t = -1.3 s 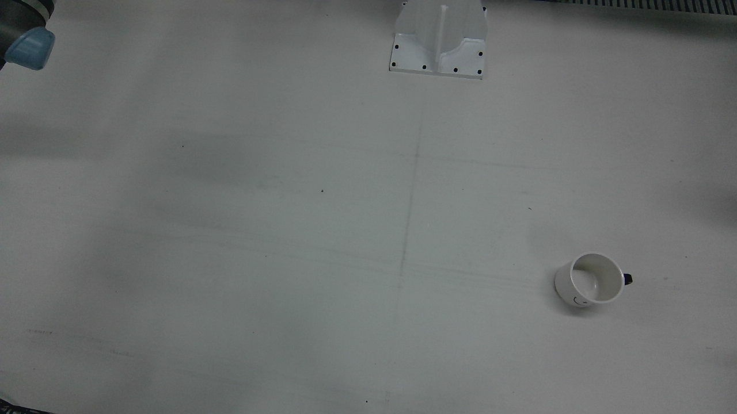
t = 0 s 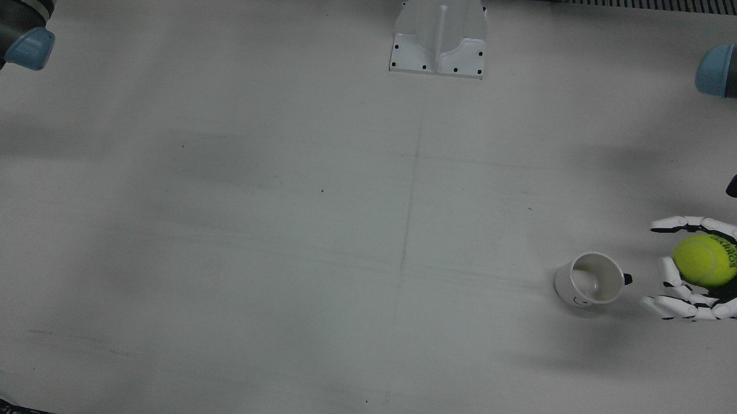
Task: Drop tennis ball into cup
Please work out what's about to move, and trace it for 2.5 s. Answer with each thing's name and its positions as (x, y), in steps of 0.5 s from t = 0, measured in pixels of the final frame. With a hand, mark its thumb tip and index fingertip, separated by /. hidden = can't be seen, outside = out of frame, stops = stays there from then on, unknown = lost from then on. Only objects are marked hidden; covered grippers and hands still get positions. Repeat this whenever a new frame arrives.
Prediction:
yellow tennis ball: (705, 260) (645, 266) (607, 272) (603, 276) (595, 280) (588, 285)
white five-fingered robot hand: (651, 227)/(667, 259) (604, 236)/(611, 264) (578, 244)/(576, 269) (583, 248)/(573, 275) outside outside

